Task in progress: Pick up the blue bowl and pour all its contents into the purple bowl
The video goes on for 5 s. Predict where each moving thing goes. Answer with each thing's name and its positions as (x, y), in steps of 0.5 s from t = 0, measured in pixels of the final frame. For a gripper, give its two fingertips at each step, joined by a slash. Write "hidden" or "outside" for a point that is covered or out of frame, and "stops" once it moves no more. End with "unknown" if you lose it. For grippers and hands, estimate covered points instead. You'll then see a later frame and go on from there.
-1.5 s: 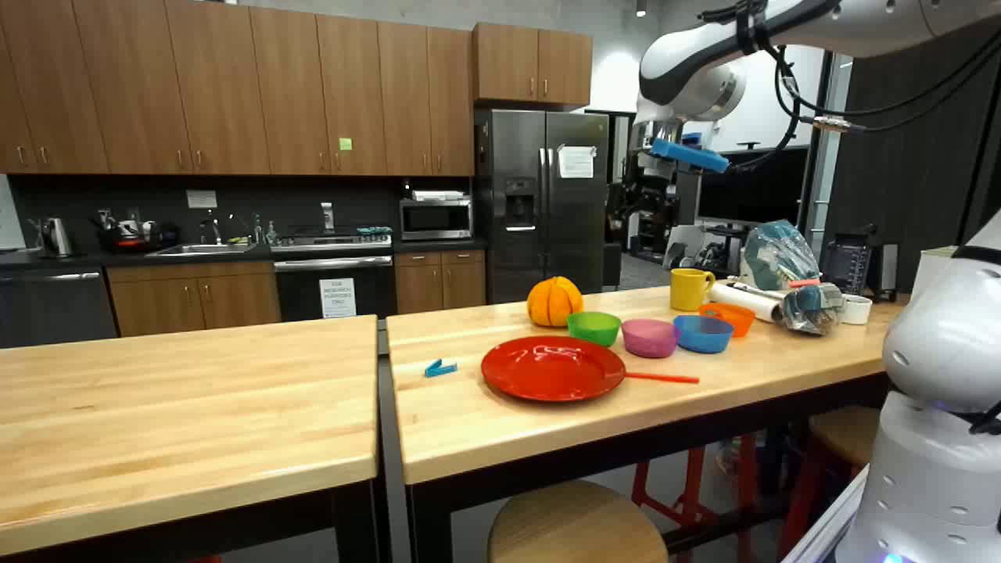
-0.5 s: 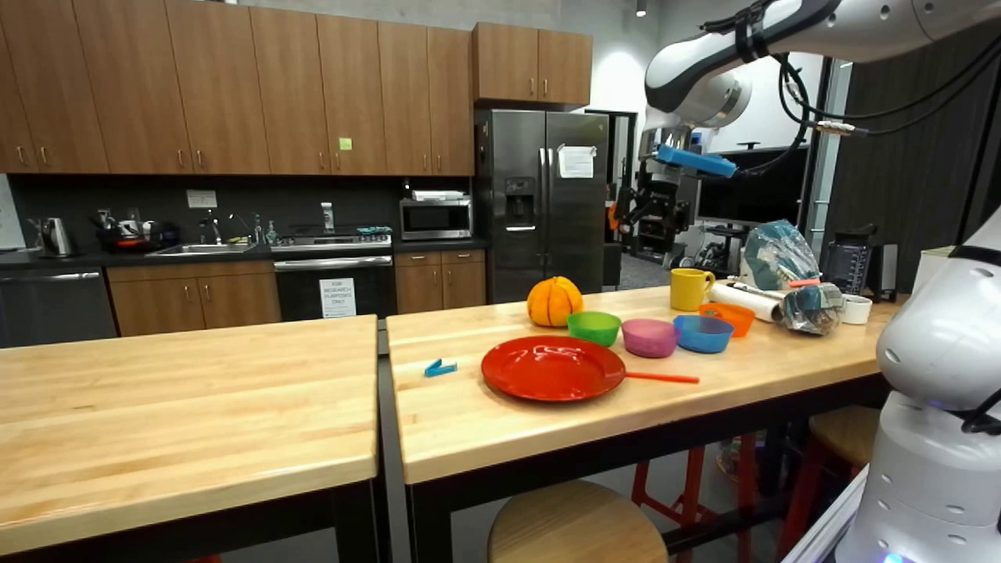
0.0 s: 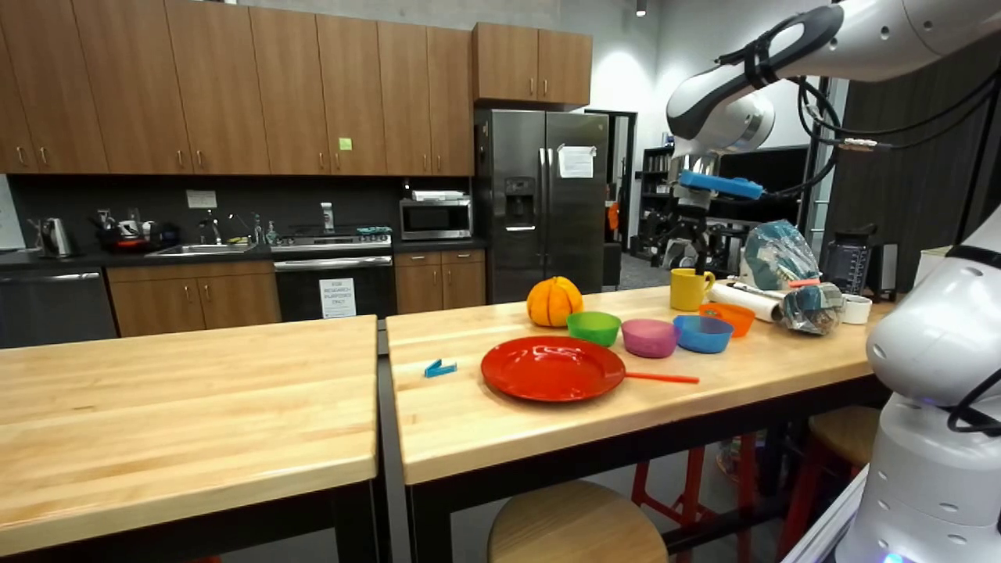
blue bowl: (702, 333) (702, 333) (702, 333) (702, 333) (702, 333) (698, 333) (685, 328) (682, 315) (679, 285) (677, 268) (670, 273)
gripper: (697, 276)/(656, 269) (716, 292)/(672, 284) (734, 305)/(688, 298) (745, 320)/(698, 313) (748, 338)/(702, 333) (733, 344)/(712, 342) (714, 334)/(710, 334) (710, 318)/(708, 317) (708, 286)/(706, 286) (706, 263)/(705, 264) (695, 263)/(694, 263)

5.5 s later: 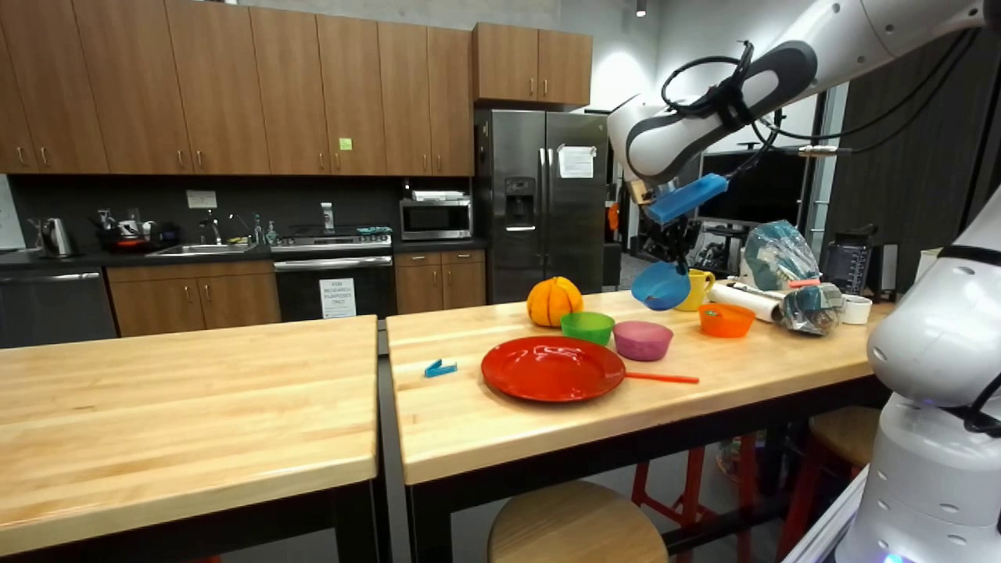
gripper: (685, 272)/(684, 273) (678, 273)/(677, 274) (673, 272)/(672, 274) (670, 269)/(669, 270) (663, 269)/(662, 271) (658, 268)/(657, 270) (656, 263)/(656, 265) (652, 262)/(652, 263) stops

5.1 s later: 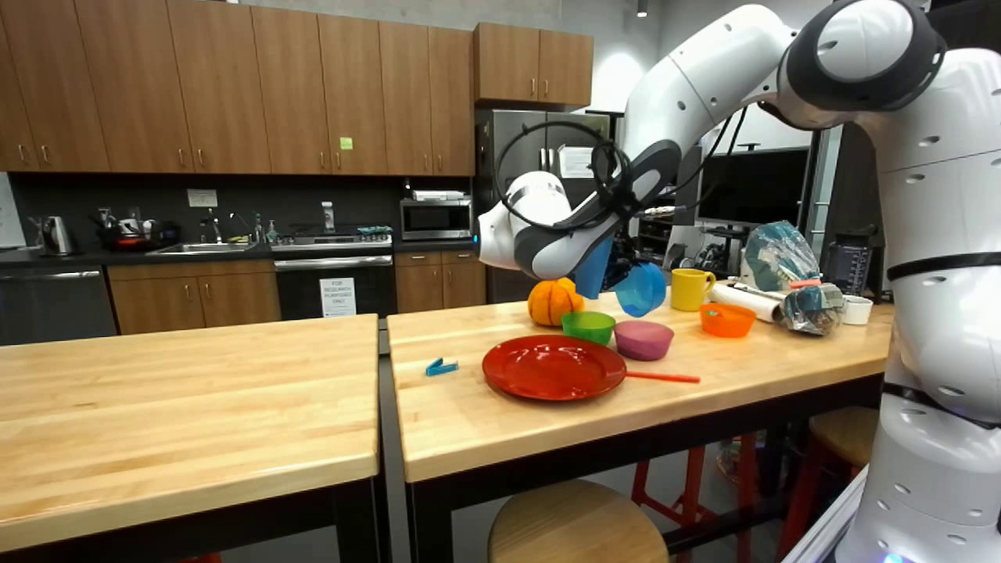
blue bowl: (641, 289) (644, 269) (635, 279) (617, 288) (605, 283) (594, 273) (608, 272) (619, 291) (630, 300) (624, 307) (625, 313)
gripper: (648, 261)/(647, 263) (662, 245)/(661, 246) (659, 265)/(657, 266) (642, 287)/(641, 288) (628, 287)/(627, 287) (612, 279)/(611, 279) (632, 276)/(631, 275) (643, 297)/(642, 297) (656, 307)/(654, 307) (648, 315)/(647, 314) (649, 316)/(647, 315)

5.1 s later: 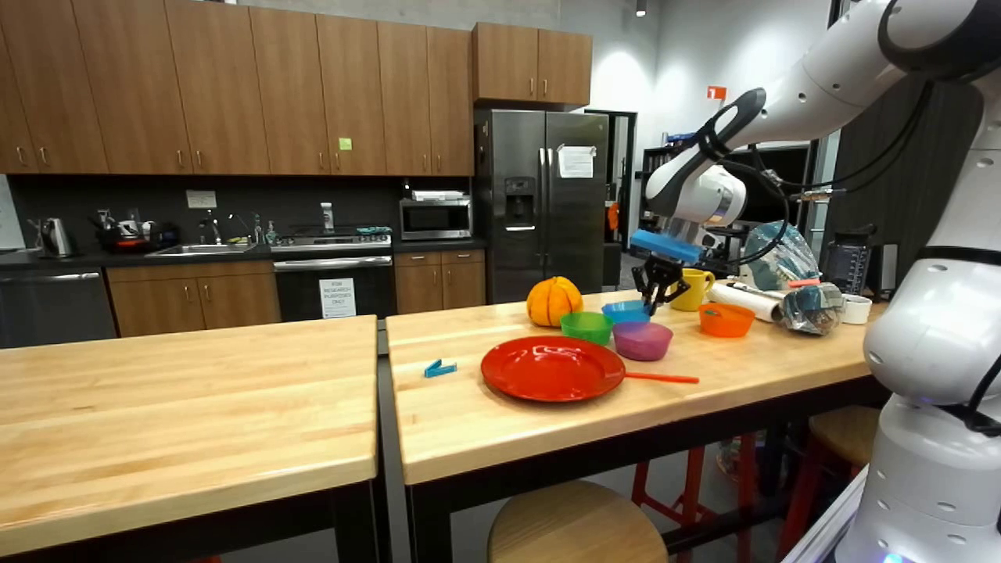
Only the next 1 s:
gripper: (651, 316)/(645, 314) (661, 294)/(637, 283) (675, 276)/(634, 262)

